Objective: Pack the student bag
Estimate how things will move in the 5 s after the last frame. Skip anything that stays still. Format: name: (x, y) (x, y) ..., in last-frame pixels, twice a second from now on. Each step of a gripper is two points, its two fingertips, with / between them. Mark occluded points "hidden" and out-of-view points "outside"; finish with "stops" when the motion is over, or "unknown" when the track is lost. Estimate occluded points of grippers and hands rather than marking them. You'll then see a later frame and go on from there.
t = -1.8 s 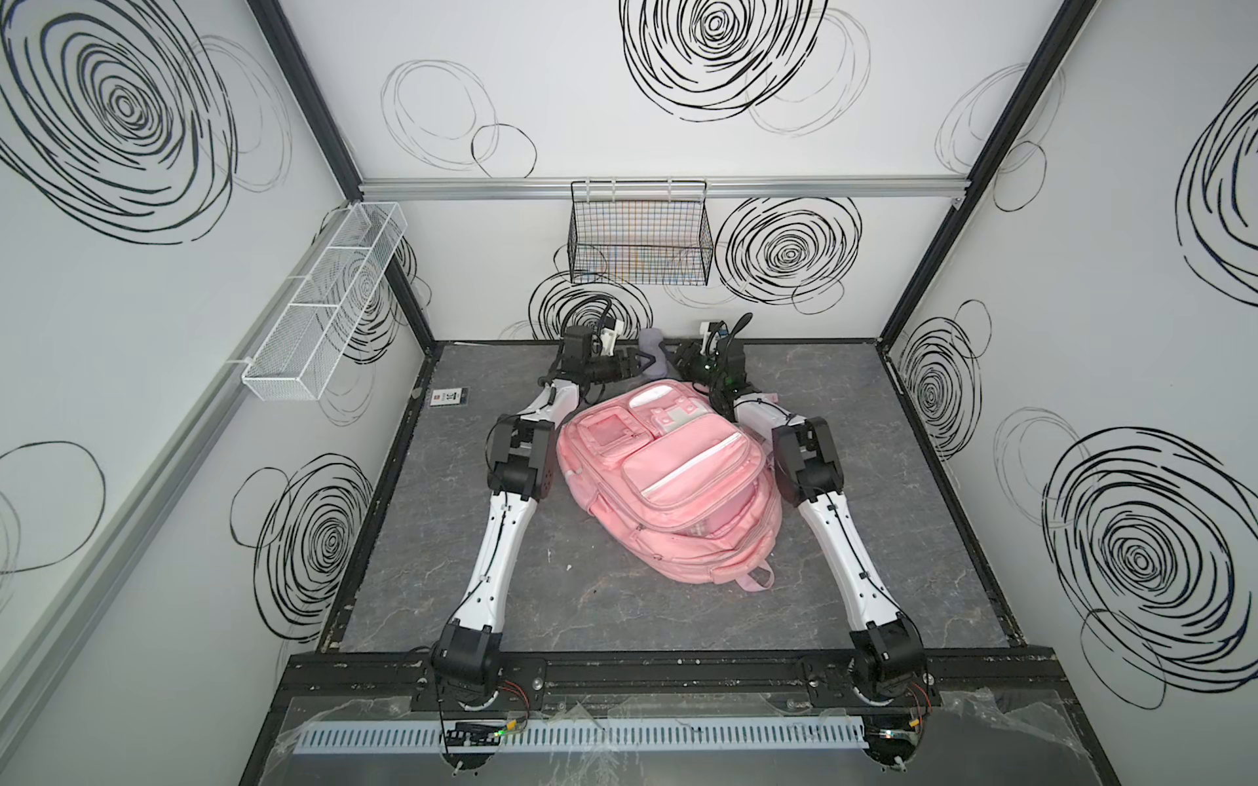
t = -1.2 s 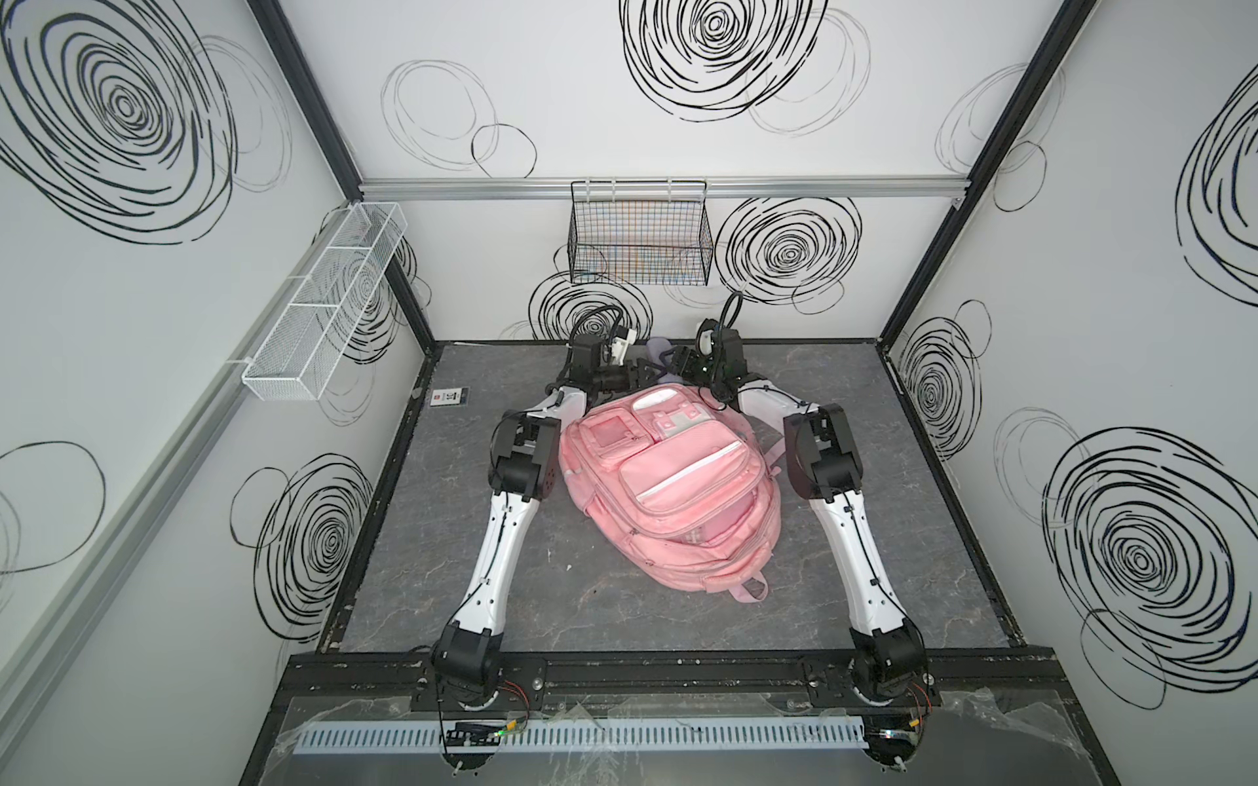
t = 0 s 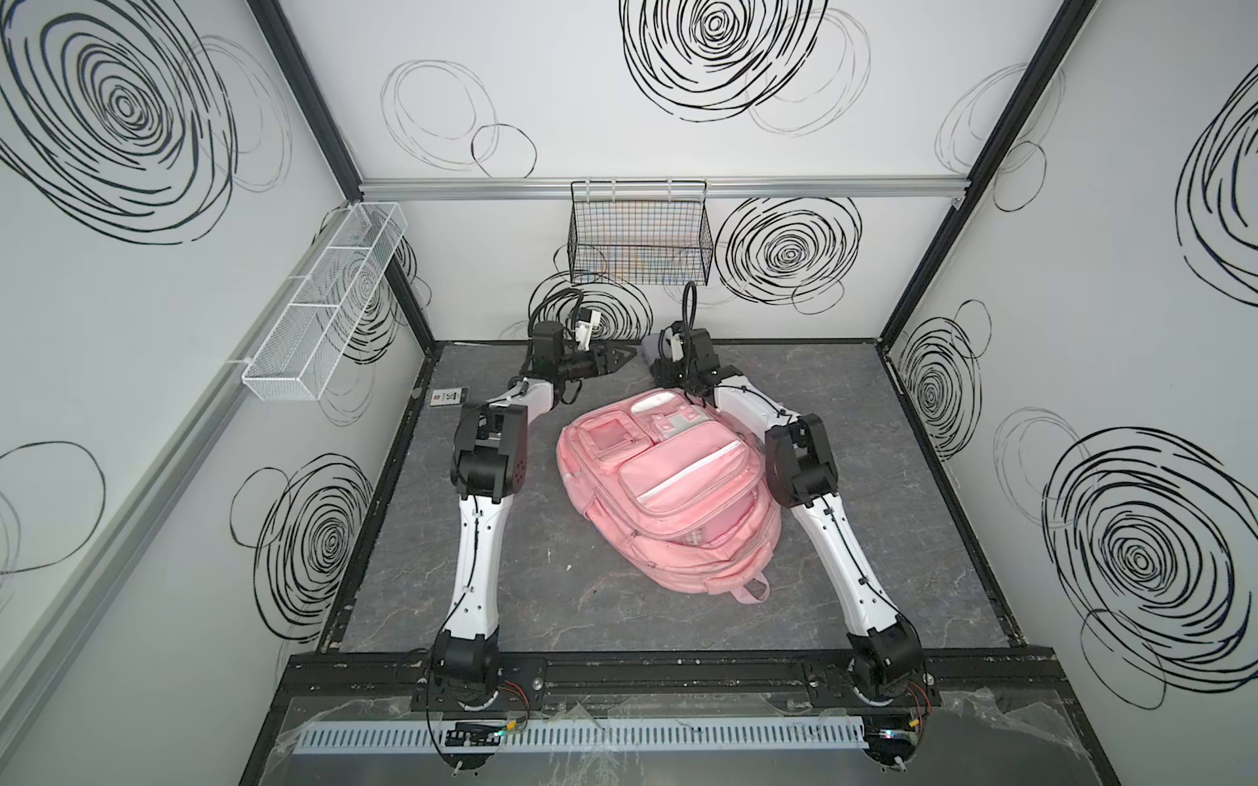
pink backpack: (670, 491) (676, 504) (682, 517) (683, 518) (674, 501) (666, 484) (663, 474) (668, 475) (670, 474) (666, 464) (664, 454)
lavender case: (655, 352) (701, 353) (748, 355) (768, 375) (748, 424) (728, 472) (714, 502) (711, 503) (712, 507) (712, 505) hidden
robot's left gripper: (626, 356)/(637, 353) (598, 339)/(613, 335) (615, 320)/(644, 328) (711, 475)/(736, 528) (704, 497)/(704, 498) (695, 444)/(698, 446) (709, 446)/(712, 449) (700, 417)/(723, 430) (607, 389)/(637, 399) (542, 425)/(575, 427) (512, 420)/(546, 419)
robot's right gripper: (649, 366)/(670, 364) (694, 373)/(715, 375) (739, 357)/(761, 363) (775, 397)/(798, 402) (794, 430)/(819, 433) (749, 509)/(771, 510) (678, 489)/(698, 490) (679, 477)/(710, 479) (723, 513)/(740, 512) (627, 569)/(652, 559) (614, 527)/(641, 523)

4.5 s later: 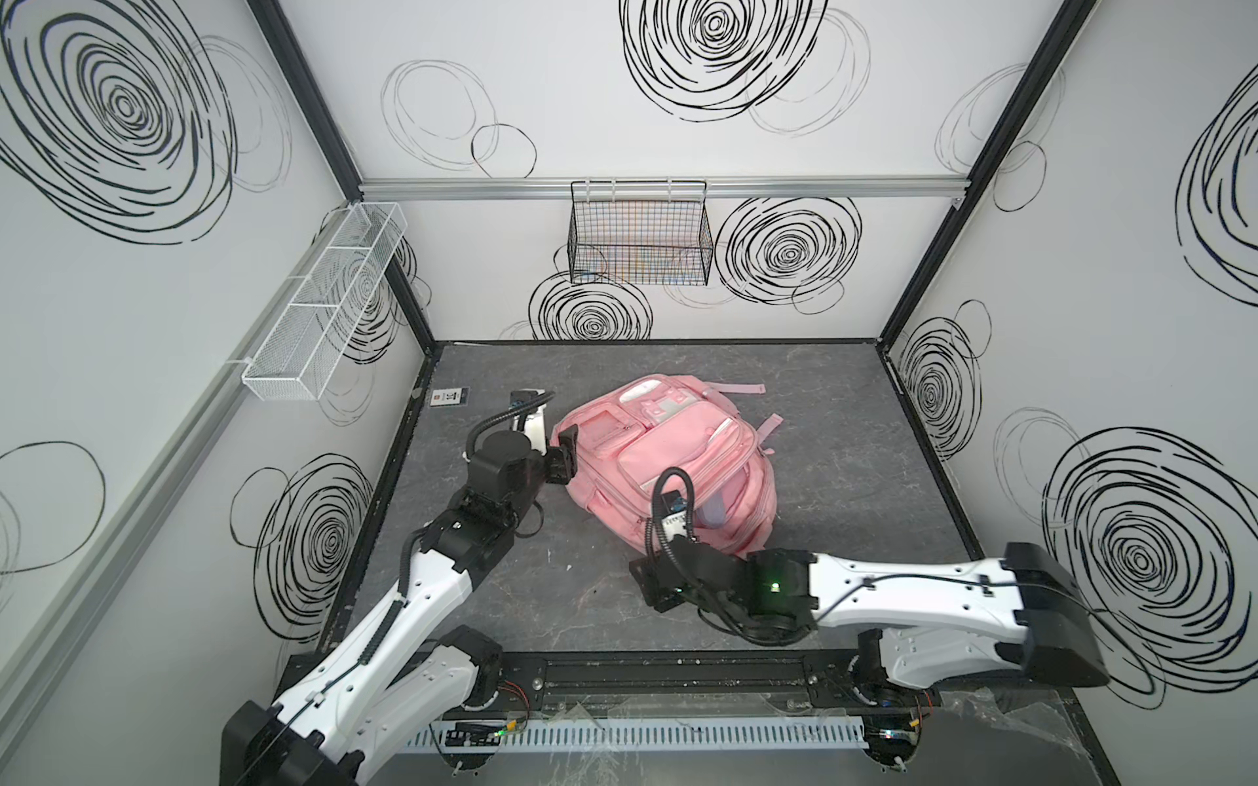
robot's left gripper: (542, 425)/(575, 427) (512, 420)/(546, 419) (516, 420)/(552, 421) (586, 437)/(619, 472) (664, 479)/(669, 524) (671, 487)/(671, 504) (675, 495)/(675, 497) (673, 490)/(673, 492) (678, 491)/(678, 493) stops
robot's right gripper: (628, 569)/(652, 559) (614, 527)/(641, 523) (636, 520)/(637, 520) (660, 529)/(660, 529) (667, 527)/(667, 527) (672, 527)/(672, 527) (669, 511)/(673, 510) (664, 508)/(676, 503) (668, 505)/(687, 497) (676, 496)/(682, 494) (686, 508)/(691, 504)

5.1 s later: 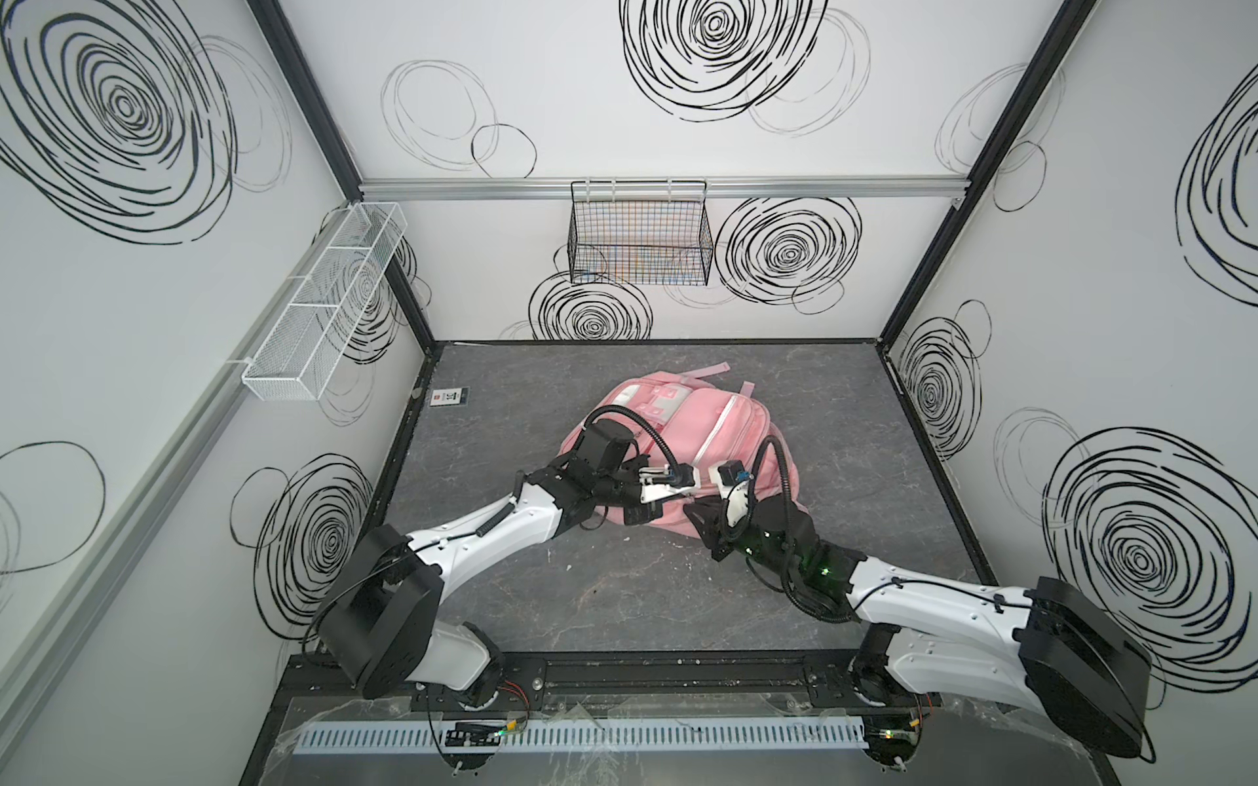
robot's left gripper: (685, 495)/(685, 497) (684, 496)/(685, 498) (684, 496)/(684, 498) (683, 496)/(683, 497) (682, 494)/(682, 495) (682, 493)/(682, 495) (682, 493)/(682, 495) (683, 487)/(683, 489) (678, 484)/(679, 486) (642, 467)/(642, 469) (657, 442)/(667, 488)
robot's right gripper: (682, 508)/(693, 501) (677, 511)/(687, 501) (676, 511)/(683, 502) (673, 512)/(677, 507) (669, 511)/(675, 502) (672, 506)/(675, 502) (674, 502)/(675, 501) (681, 503)/(682, 503) (720, 503)/(721, 503) (732, 486)/(732, 485) (707, 504)/(708, 504)

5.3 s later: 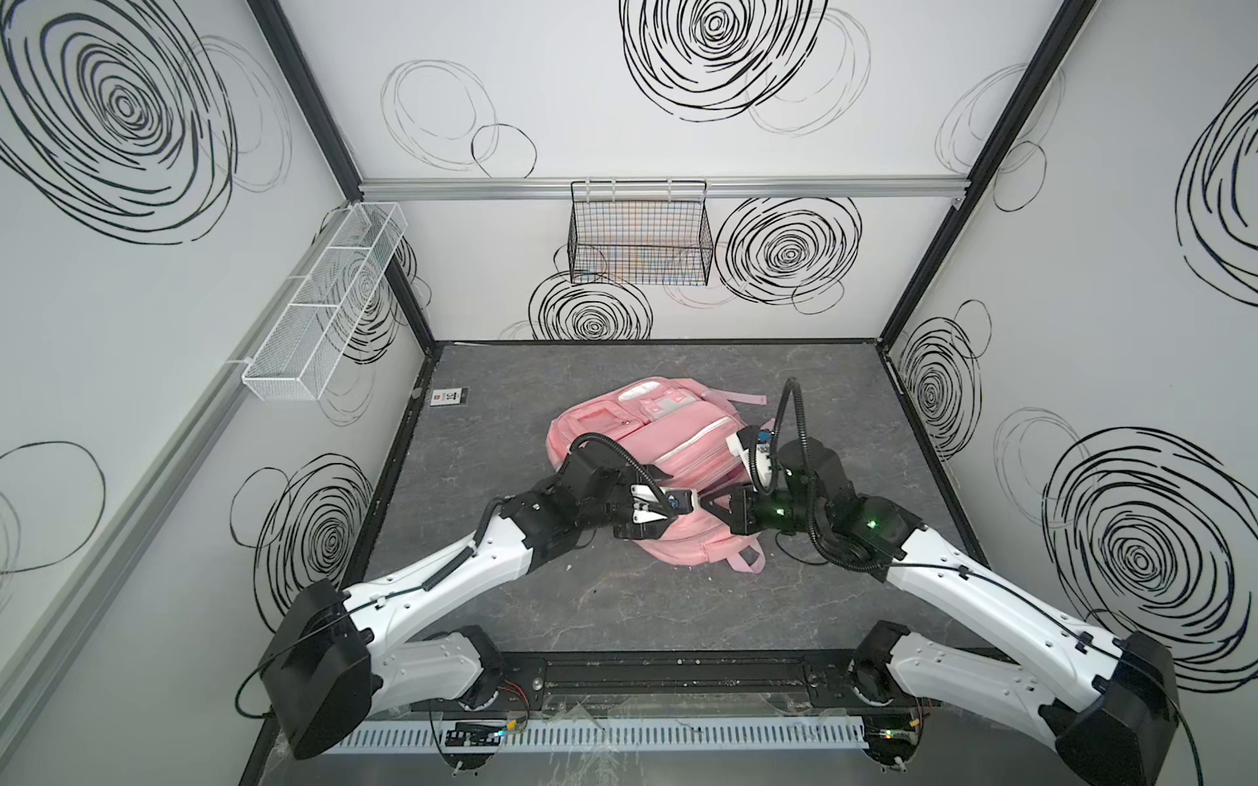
pink backpack: (657, 468) (657, 468) (655, 469) (655, 470) (655, 469) (655, 468) (611, 446) (576, 464) (598, 474) (598, 481) (598, 488)
robot's left gripper: (672, 478)/(675, 516) (671, 489)/(673, 514) (682, 495)/(683, 515) (680, 501)/(681, 510) (677, 488)/(677, 490) (657, 479)/(657, 482) (585, 455)/(586, 457) (603, 488)/(604, 491) (616, 499)/(616, 502) (608, 490)/(609, 494) (658, 467)/(664, 505)
robot's right gripper: (698, 504)/(698, 504) (696, 504)/(696, 504) (694, 503)/(694, 503) (691, 508)/(692, 508) (699, 488)/(700, 488) (726, 465)/(726, 465) (804, 443)/(804, 443) (686, 475)/(700, 462) (664, 482)/(676, 466) (669, 468)/(669, 468) (662, 495)/(662, 495)

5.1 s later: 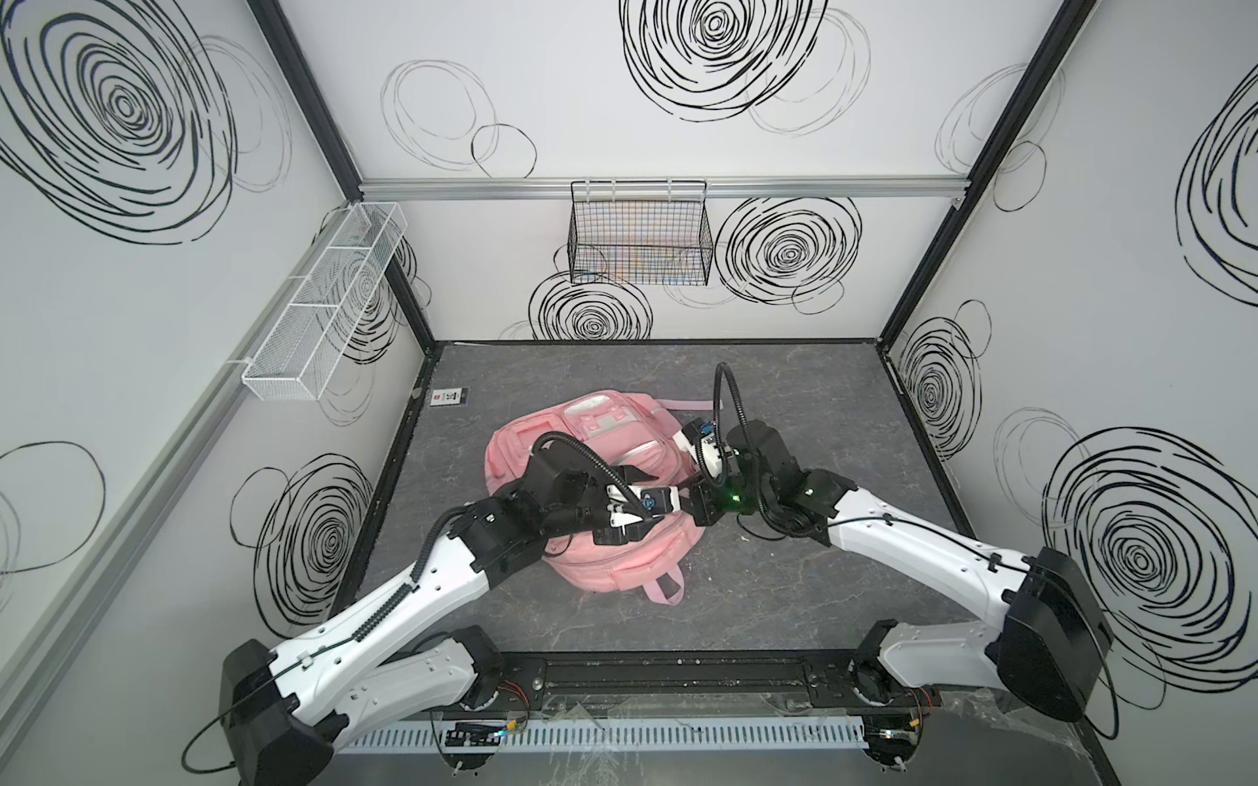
pink backpack: (598, 489) (601, 499) (603, 501) (629, 502) (630, 505) (631, 509) (627, 508) (624, 506) (621, 505) (627, 498) (638, 491)
robot's left gripper: (658, 481)/(663, 517) (648, 494)/(653, 523) (645, 497)/(646, 499) (630, 504)/(631, 507) (635, 501)/(639, 527) (612, 451)/(635, 474) (537, 480)/(578, 479) (537, 504)/(564, 495) (550, 496)/(551, 495) (555, 495)/(557, 493) (604, 424)/(637, 445)
robot's right gripper: (662, 498)/(662, 497) (659, 510)/(659, 509) (671, 499)/(671, 499) (715, 477)/(715, 477) (734, 445)/(751, 449) (688, 507)/(701, 500) (672, 533)/(686, 505) (667, 535)/(678, 495) (658, 524)/(661, 507) (669, 501)/(669, 501) (690, 478)/(690, 478)

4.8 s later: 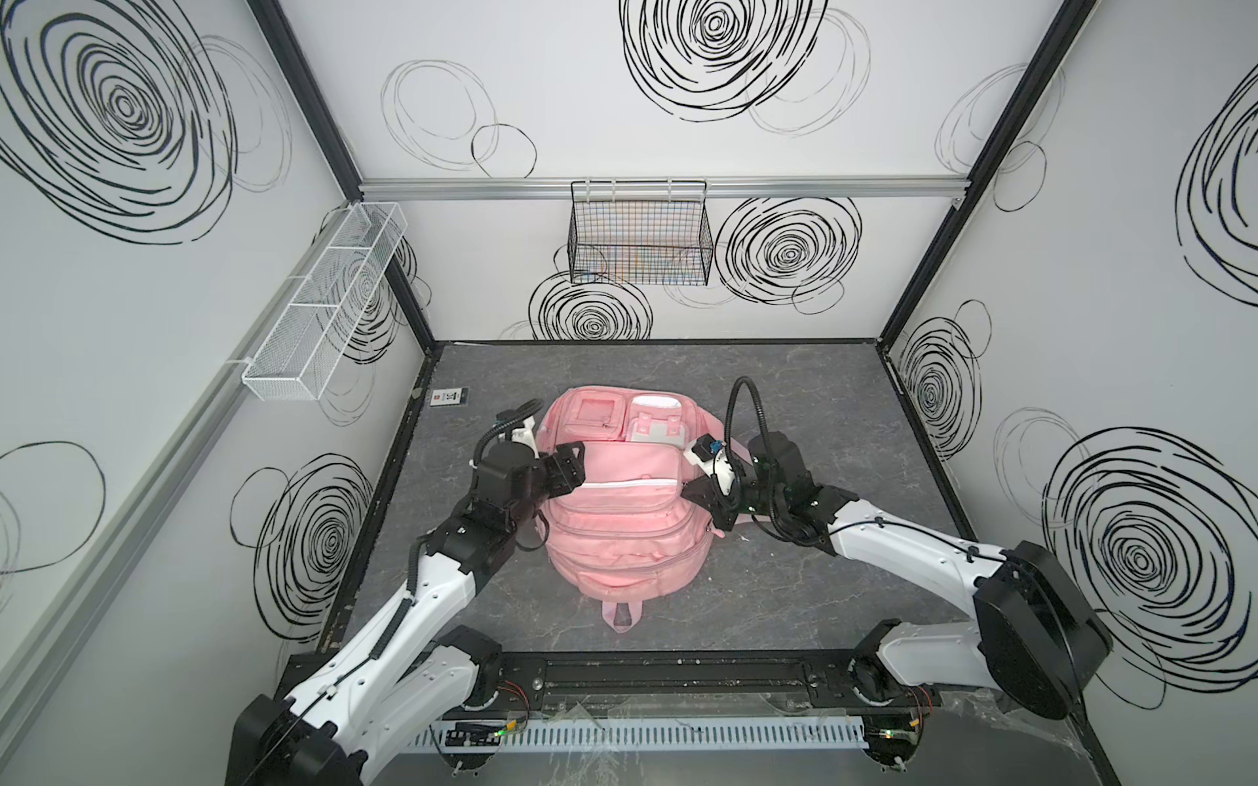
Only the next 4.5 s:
pink backpack: (631, 493) (639, 489) (639, 489) (639, 486) (636, 469) (630, 460) stops
robot's left gripper: (552, 455)/(585, 446) (672, 438)/(688, 465) (678, 474)/(685, 486) (681, 460)/(681, 461) (687, 430)/(687, 430) (679, 409)/(679, 409) (691, 390)/(691, 390) (541, 348)/(574, 335) (451, 408)/(479, 382) (440, 397)/(460, 372)
robot's right gripper: (680, 491)/(680, 491) (691, 477)/(691, 477) (691, 475)/(691, 475) (695, 470)/(695, 470) (682, 472)/(682, 472) (659, 473)/(659, 473) (634, 489)/(634, 489) (619, 520)/(633, 501) (622, 516)/(638, 492) (630, 523)/(645, 499)

